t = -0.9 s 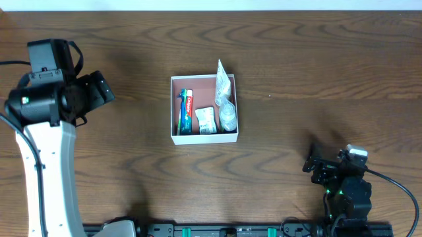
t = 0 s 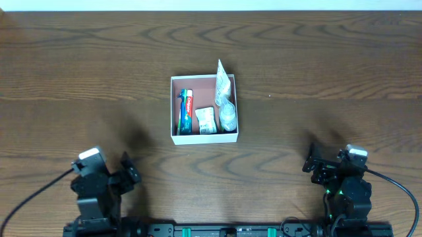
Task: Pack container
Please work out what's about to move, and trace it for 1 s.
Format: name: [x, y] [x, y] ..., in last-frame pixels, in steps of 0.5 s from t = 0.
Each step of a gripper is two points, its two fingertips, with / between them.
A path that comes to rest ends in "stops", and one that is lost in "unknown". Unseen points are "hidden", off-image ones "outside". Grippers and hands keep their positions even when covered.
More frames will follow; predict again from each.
robot's left gripper: [90, 166]/[125, 153] [109, 171]/[141, 162] [110, 171]/[141, 162]

